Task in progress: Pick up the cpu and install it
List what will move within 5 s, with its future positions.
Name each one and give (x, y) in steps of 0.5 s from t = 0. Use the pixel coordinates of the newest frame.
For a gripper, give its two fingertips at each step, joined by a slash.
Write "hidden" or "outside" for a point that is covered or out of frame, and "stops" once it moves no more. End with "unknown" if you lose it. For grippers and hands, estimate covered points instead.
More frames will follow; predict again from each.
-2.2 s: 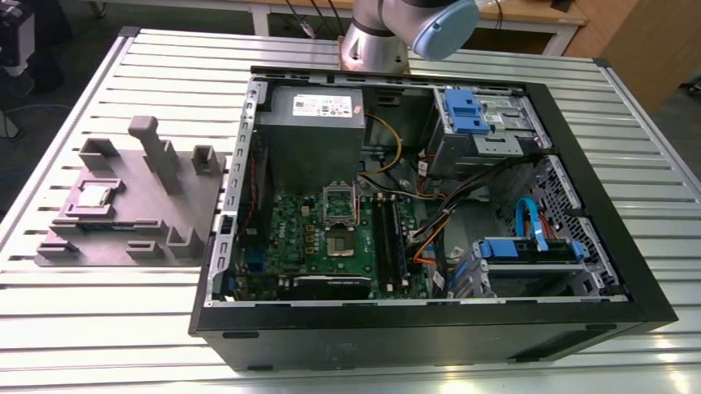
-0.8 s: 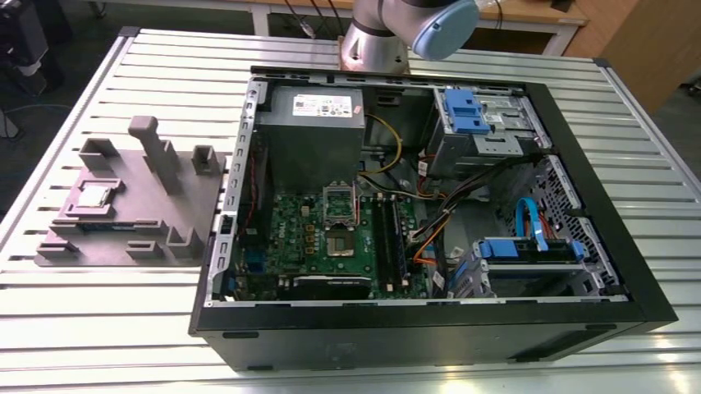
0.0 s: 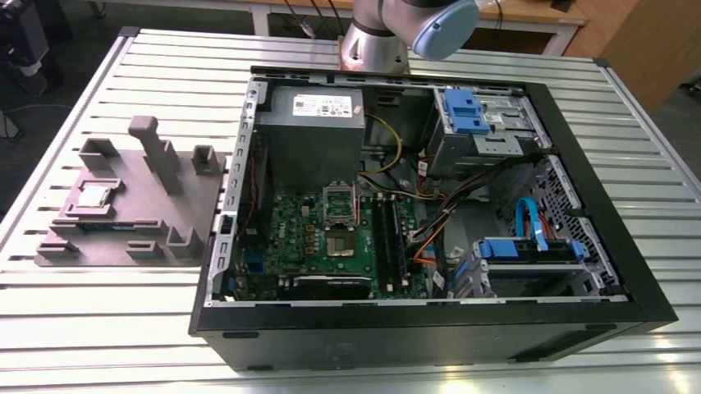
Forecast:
gripper: (40, 97)/outside (41, 98)/outside (41, 99)/outside (42, 100)/outside (42, 101)/outside (43, 101)/outside (46, 105)/outside (47, 106)/(0, 103) (48, 107)/(1, 104) (48, 108)/(2, 106) (52, 113)/(7, 111)

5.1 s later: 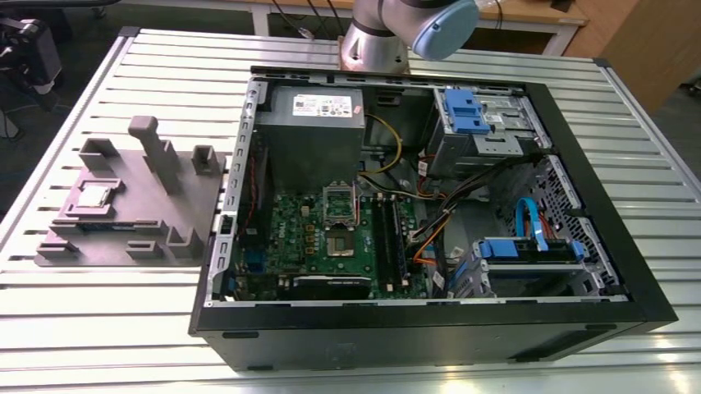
gripper: (53, 113)/(7, 111) (52, 113)/(7, 111) (53, 114)/(7, 111) (56, 118)/(11, 115) (57, 119)/(12, 117) (57, 120)/(13, 118) (58, 120)/(13, 118) (58, 120)/(13, 118) (58, 120)/(13, 118) (59, 121)/(13, 120) (62, 124)/(16, 125)

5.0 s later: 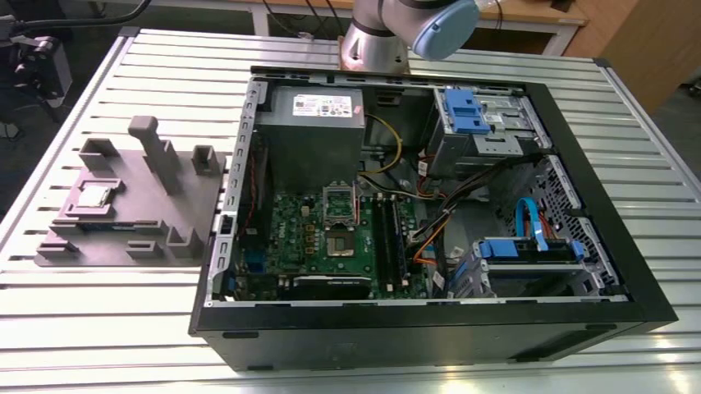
gripper: (62, 124)/(16, 125) (64, 127)/(19, 127) (64, 128)/(19, 128) (65, 129)/(20, 129) (67, 131)/(22, 131) (69, 135)/(25, 135) (73, 140)/(30, 140) (75, 143)/(32, 144) stops

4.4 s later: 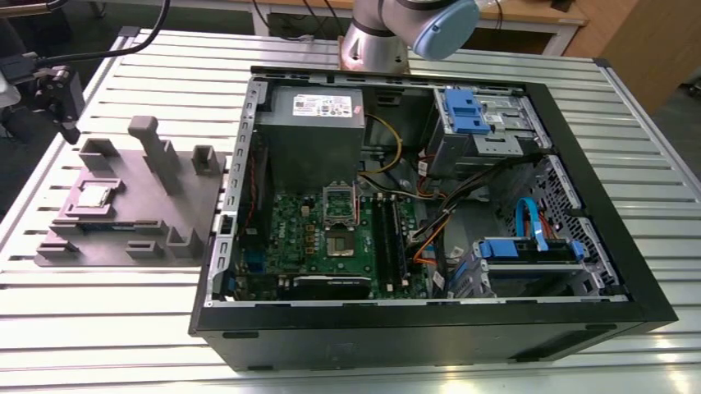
gripper: (77, 145)/(34, 146) (77, 145)/(34, 146) (78, 145)/(32, 146) (79, 145)/(30, 145) (79, 145)/(30, 146) (80, 146)/(31, 146) (80, 147)/(31, 148) (80, 149)/(32, 150) (82, 151)/(33, 152) (83, 154)/(35, 155) (86, 159)/(39, 160)

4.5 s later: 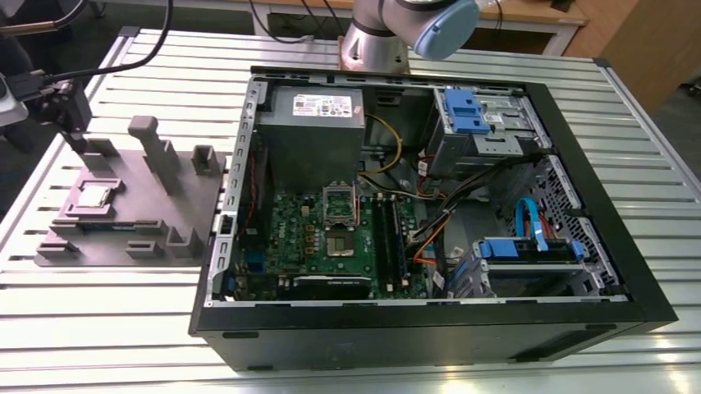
gripper: (83, 154)/(35, 155) (86, 159)/(39, 160) (91, 165)/(44, 166) (94, 165)/(49, 166) (97, 170)/(53, 170) (100, 176)/(56, 176) (102, 181)/(58, 181) (103, 184)/(60, 184) (105, 186)/(62, 186) stops

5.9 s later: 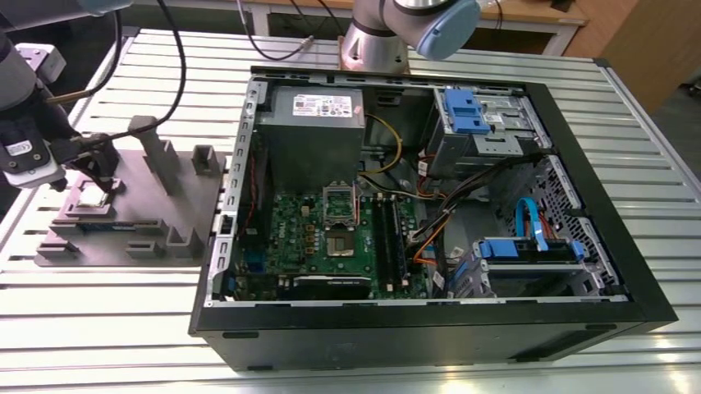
gripper: (110, 192)/(69, 192) (112, 195)/(71, 194) (113, 195)/(72, 195) (114, 197)/(73, 196) (115, 198)/(74, 198) (116, 200)/(76, 199) (118, 201)/(77, 200) stops

